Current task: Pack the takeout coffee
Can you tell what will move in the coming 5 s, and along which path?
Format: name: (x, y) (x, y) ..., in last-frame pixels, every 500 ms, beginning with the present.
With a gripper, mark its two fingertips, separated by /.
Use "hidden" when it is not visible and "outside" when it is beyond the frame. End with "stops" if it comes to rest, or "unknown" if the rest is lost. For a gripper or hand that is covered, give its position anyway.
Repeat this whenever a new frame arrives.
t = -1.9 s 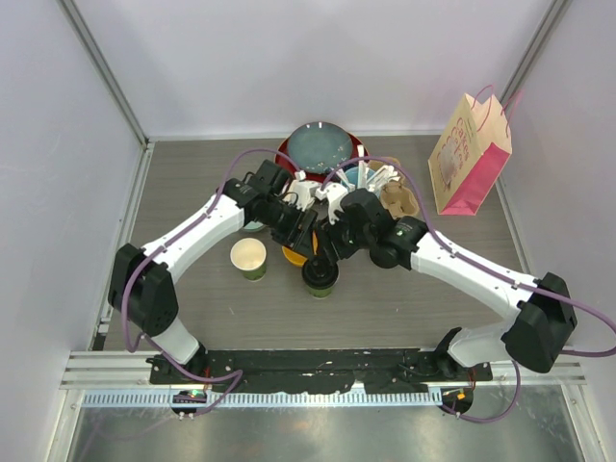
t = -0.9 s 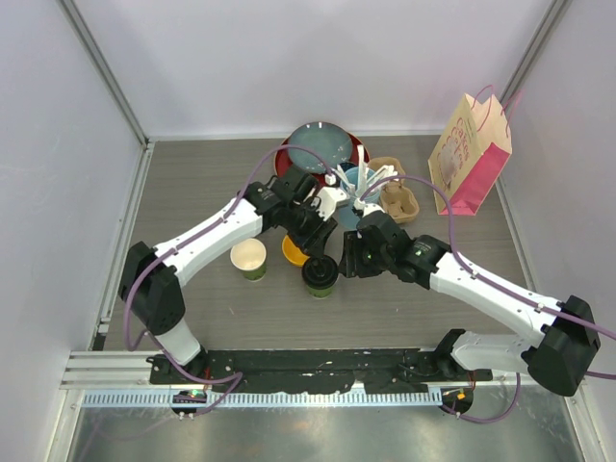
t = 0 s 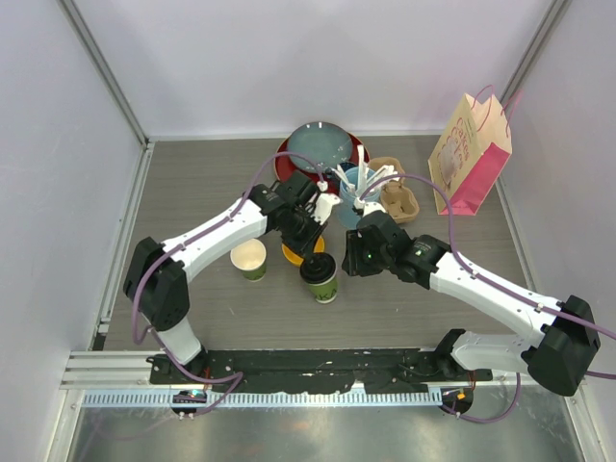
green coffee cup with black lid: (320, 277) (322, 269) (327, 271) (328, 275) (328, 276) (326, 275) (328, 273) stops
robot's left gripper: (310, 257)/(310, 258) (309, 254)/(309, 254) (311, 254)/(317, 255) (313, 246)/(321, 248) (314, 248)/(322, 251) (314, 253)/(322, 256) (307, 249)/(315, 251) (308, 251)/(316, 253) (317, 262)/(324, 264) stops
robot's right gripper: (344, 267)/(353, 265) (341, 253)/(350, 252) (333, 253)/(343, 251) (335, 254)/(344, 252) (335, 271)/(347, 270) (334, 269)/(345, 268) (339, 259)/(349, 256) (336, 256)/(346, 252) (339, 263)/(349, 258) (335, 262)/(344, 257) (337, 264)/(342, 261)

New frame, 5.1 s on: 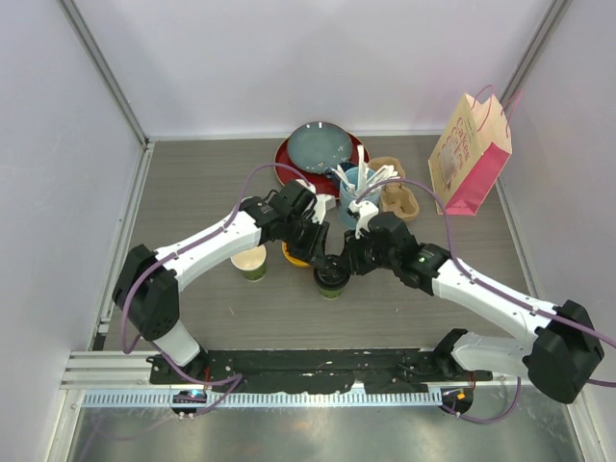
green coffee cup with black lid: (331, 276) (331, 276) (328, 276) (321, 283) (321, 284) (321, 285) (317, 286) (314, 287) (315, 287) (317, 287) (314, 282)
robot's left gripper: (319, 265)/(325, 267) (319, 265)/(325, 267) (318, 263)/(323, 266) (315, 262)/(322, 265) (315, 260)/(323, 264) (310, 260)/(321, 268) (306, 273)/(316, 279) (304, 274)/(313, 280) (303, 273)/(312, 280) (310, 267)/(319, 275) (307, 257)/(317, 266)
robot's right gripper: (338, 264)/(342, 262) (339, 265)/(342, 264) (338, 265)/(340, 264) (332, 270)/(335, 269) (330, 267)/(337, 265) (339, 278)/(346, 277) (335, 280)/(337, 280) (333, 283)/(334, 282) (332, 281)/(333, 281) (338, 284)/(339, 284) (332, 279)/(336, 278)

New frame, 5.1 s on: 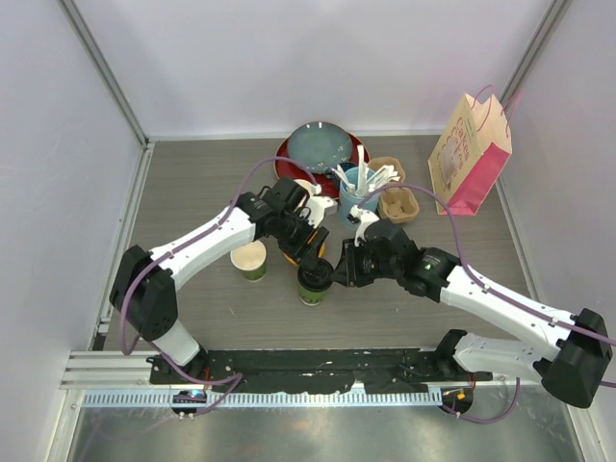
robot's left gripper: (304, 256)/(316, 267) (301, 255)/(315, 269) (282, 249)/(295, 258) (291, 272)/(300, 277) (298, 270)/(302, 273) (311, 269)/(311, 270) (319, 266)/(319, 267) (320, 257)/(324, 268) (314, 272)/(319, 282) stops
robot's right gripper: (332, 278)/(337, 276) (328, 277)/(339, 272) (312, 270)/(321, 263) (309, 271)/(315, 265) (316, 266)/(324, 260) (334, 272)/(341, 268) (342, 278)/(349, 276) (340, 278)/(347, 277) (336, 284)/(341, 283) (336, 282)/(338, 282) (333, 284)/(335, 284)

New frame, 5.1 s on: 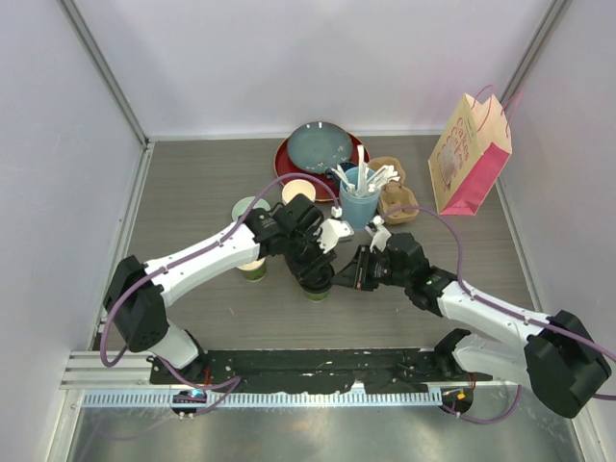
green coffee cup with black lid: (316, 280) (318, 279) (320, 280) (320, 280) (318, 282) (329, 272) (336, 265) (338, 261) (340, 257) stops
robot's left gripper: (312, 273)/(317, 282) (315, 271)/(320, 281) (314, 252)/(323, 269) (272, 218)/(290, 231) (256, 216)/(276, 228) (256, 217)/(275, 228) (255, 217)/(274, 228) (255, 216)/(274, 228) (255, 216)/(274, 228) (244, 223)/(262, 235) (244, 223)/(262, 235)
robot's right gripper: (333, 283)/(335, 284) (340, 282)/(343, 282) (344, 270)/(352, 268) (325, 263)/(336, 255) (324, 266)/(328, 262) (338, 257)/(340, 255) (352, 244)/(353, 243) (348, 242)/(357, 236) (372, 211)/(388, 199) (387, 237)/(391, 221) (387, 237)/(388, 223)

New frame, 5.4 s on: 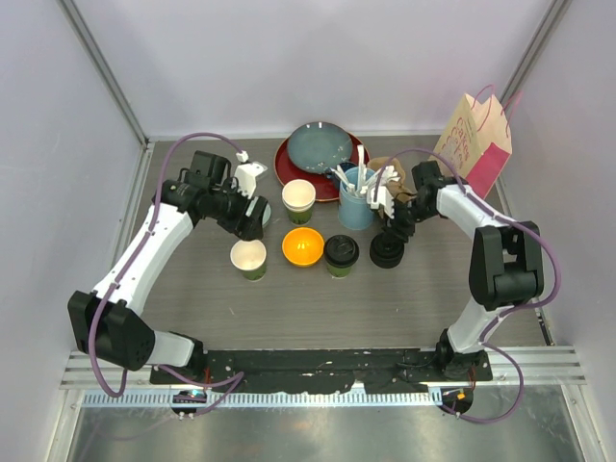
green paper cup: (249, 259) (249, 259) (249, 259) (249, 259) (249, 259) (249, 259) (252, 261) (269, 275) (272, 277) (276, 278) (277, 279)
black plastic lid: (387, 248) (388, 252) (390, 258) (384, 251) (378, 243) (369, 239) (350, 241) (335, 237) (310, 249) (285, 260) (272, 269)
robot's left gripper: (244, 223)/(262, 235) (244, 223)/(262, 235) (245, 223)/(263, 235) (245, 223)/(262, 235) (240, 222)/(258, 233) (225, 235)/(242, 242) (235, 245)/(236, 246) (262, 263)/(262, 264) (266, 259)/(274, 267) (234, 226)/(254, 238) (211, 234)/(234, 242)
robot's right gripper: (383, 241)/(384, 229) (386, 246)/(386, 239) (387, 246)/(387, 243) (387, 237)/(388, 236) (386, 230)/(386, 229) (367, 227)/(368, 226) (355, 228)/(356, 228) (343, 220)/(343, 219) (339, 221)/(339, 220) (300, 237)/(301, 236) (278, 257)/(279, 256)

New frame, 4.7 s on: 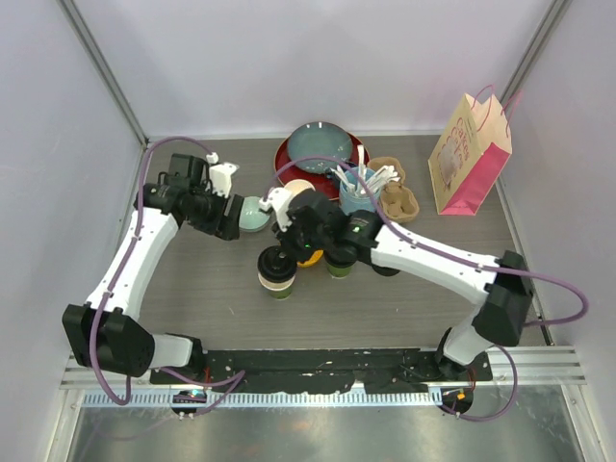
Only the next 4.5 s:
black plastic lid: (276, 264) (273, 271) (274, 272) (276, 274) (277, 275) stops
robot's left gripper: (217, 227)/(239, 235) (211, 235)/(234, 243) (212, 238)/(235, 245) stops
robot's right gripper: (284, 250)/(285, 249) (279, 257)/(280, 256) (281, 259)/(281, 258) (283, 261)/(284, 260) (285, 262)/(285, 262) (284, 264)/(284, 263) stops

